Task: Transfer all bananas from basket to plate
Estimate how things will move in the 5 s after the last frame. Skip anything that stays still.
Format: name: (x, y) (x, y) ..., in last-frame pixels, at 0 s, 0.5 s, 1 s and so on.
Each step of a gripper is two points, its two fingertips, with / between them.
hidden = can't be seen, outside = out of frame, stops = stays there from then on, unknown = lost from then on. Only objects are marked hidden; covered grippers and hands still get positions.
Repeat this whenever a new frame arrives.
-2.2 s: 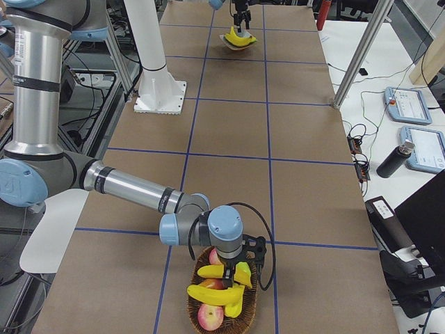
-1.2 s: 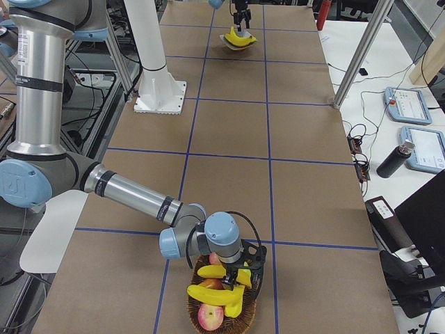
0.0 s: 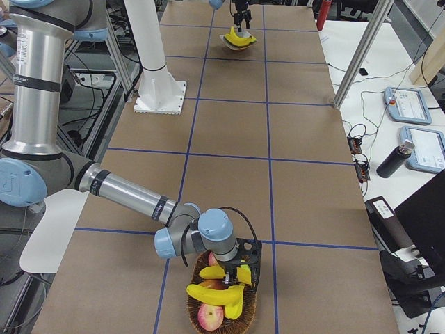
smaller yellow banana: (226, 273) (248, 257) (270, 240) (285, 196) (284, 142) (272, 107) (259, 72) (255, 64) (251, 57) (249, 53) (249, 53)
robot's left gripper: (248, 30)/(241, 33) (248, 30)/(241, 33) (249, 31)/(242, 34) (254, 33)/(247, 35) (258, 42)/(252, 42) (255, 47)/(248, 45) (251, 48)/(243, 45) (247, 51)/(239, 48) (242, 55)/(234, 51) (238, 57)/(234, 55) (238, 57)/(234, 56)
robot's right gripper: (238, 269)/(236, 280) (252, 267)/(251, 279) (281, 241)/(281, 252) (298, 183)/(298, 192) (296, 134)/(294, 143) (281, 92)/(279, 99) (261, 63)/(259, 71) (253, 50)/(251, 58) (252, 48)/(250, 56) (254, 48)/(252, 56) (260, 46)/(256, 65)

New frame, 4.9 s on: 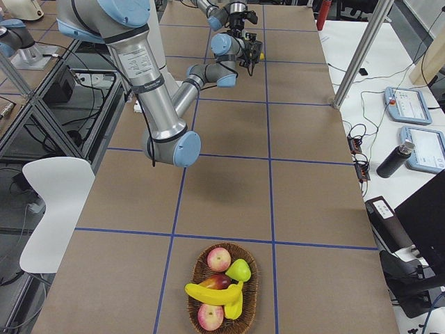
smaller yellow banana: (249, 54) (245, 48) (242, 42) (240, 41) (238, 41) stops
robot's left gripper: (238, 57)/(234, 56) (240, 55)/(237, 54) (238, 46)/(234, 47) (234, 39)/(230, 40) (232, 38)/(228, 39) (234, 37)/(226, 39) (242, 34)/(233, 36) (246, 34)/(237, 36) stops
robot's right gripper: (259, 45)/(255, 63) (273, 77)/(268, 95) (281, 117)/(279, 135) (289, 147)/(289, 165) (293, 166)/(294, 186) (293, 176)/(295, 197) (285, 203)/(289, 226) (252, 246)/(256, 273) (224, 275)/(228, 304) (217, 282)/(220, 312) (217, 287)/(220, 308)

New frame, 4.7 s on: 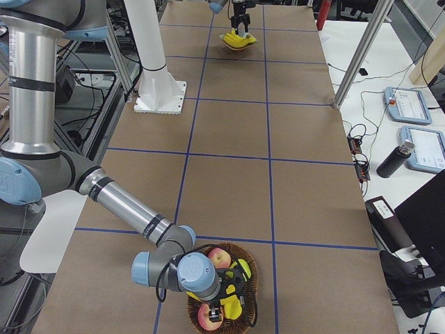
large yellow banana: (215, 295) (213, 296) (212, 296) (222, 290) (243, 264) (267, 221) (291, 178) (293, 137) (286, 96) (273, 73) (264, 63)
robot's left gripper: (247, 34)/(238, 36) (247, 34)/(238, 36) (247, 34)/(238, 36) (247, 34)/(238, 36) (248, 35)/(239, 37) (254, 37)/(246, 39) (259, 46)/(253, 45) (253, 55)/(245, 51) (254, 56)/(248, 51) (250, 60)/(243, 55) (247, 62)/(240, 57)
robot's right gripper: (217, 284)/(219, 312) (218, 286)/(220, 308) (218, 289)/(220, 306) (226, 288)/(228, 301) (256, 269)/(258, 282) (288, 226)/(289, 238) (297, 178)/(297, 187) (298, 132)/(296, 141) (283, 91)/(281, 100) (268, 69)/(267, 77) (260, 59)/(258, 68)

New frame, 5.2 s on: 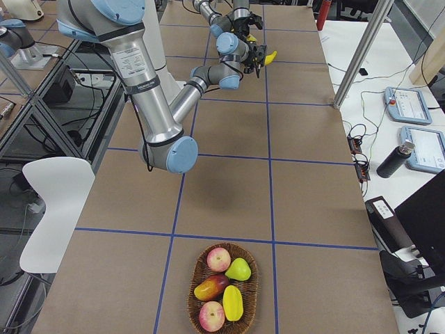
large yellow banana: (261, 60) (258, 56) (254, 52) (249, 48) (242, 42) (236, 37) (234, 37) (237, 35) (240, 33) stops
robot's left gripper: (247, 62)/(240, 57) (245, 63)/(242, 61) (245, 63)/(242, 61) (243, 60)/(241, 59) (235, 49)/(233, 48) (228, 42)/(225, 43) (226, 41)/(223, 42) (227, 43)/(224, 44) (232, 41)/(228, 43) (243, 31)/(236, 34) (254, 12)/(248, 16)
robot's right gripper: (258, 58)/(256, 67) (257, 57)/(256, 66) (258, 50)/(256, 69) (270, 68)/(267, 87) (285, 109)/(282, 127) (291, 146)/(291, 165) (293, 171)/(295, 191) (294, 172)/(296, 193) (294, 172)/(296, 193) (294, 173)/(296, 194) (288, 189)/(290, 211)

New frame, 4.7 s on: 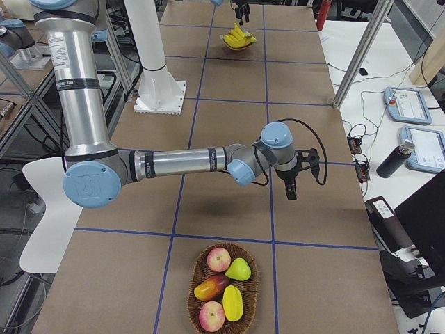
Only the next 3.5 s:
robot's left gripper: (247, 24)/(241, 27) (257, 4)/(251, 10) outside outside stops
robot's right gripper: (293, 176)/(295, 197) (283, 198)/(285, 221) (264, 215)/(266, 241) (247, 215)/(248, 242) (240, 220)/(240, 247) (240, 221)/(239, 248) (248, 210)/(248, 234) (254, 201)/(253, 224)

